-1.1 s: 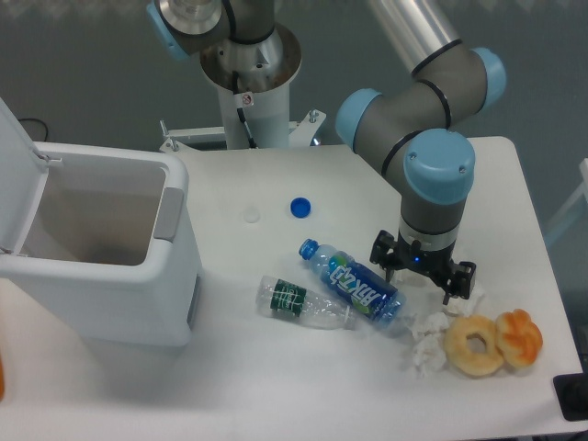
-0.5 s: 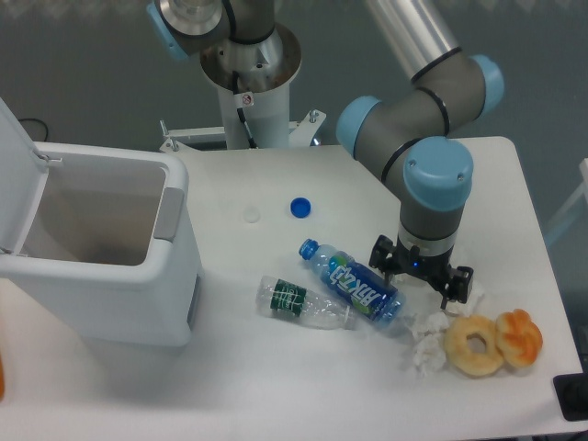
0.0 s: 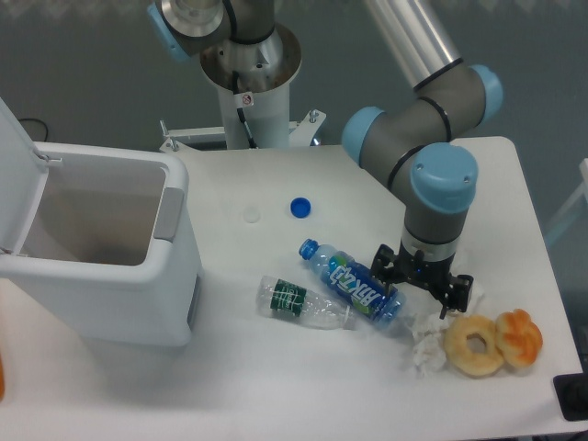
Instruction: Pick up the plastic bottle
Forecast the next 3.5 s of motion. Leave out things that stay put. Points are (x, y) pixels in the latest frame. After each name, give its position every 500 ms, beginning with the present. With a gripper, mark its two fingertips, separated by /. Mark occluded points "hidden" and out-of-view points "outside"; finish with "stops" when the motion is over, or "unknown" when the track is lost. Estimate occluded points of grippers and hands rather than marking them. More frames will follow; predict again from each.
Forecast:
blue plastic bottle: (354, 283) (354, 283) (354, 283) (354, 282) (357, 281) (364, 285) (383, 294) (402, 303)
gripper: (442, 316)/(390, 295) (426, 302)/(373, 286) (396, 283)/(347, 291) (389, 273)/(345, 290) (384, 276)/(342, 294) (380, 278)/(343, 294) (380, 284)/(353, 295) (415, 296)/(383, 308)

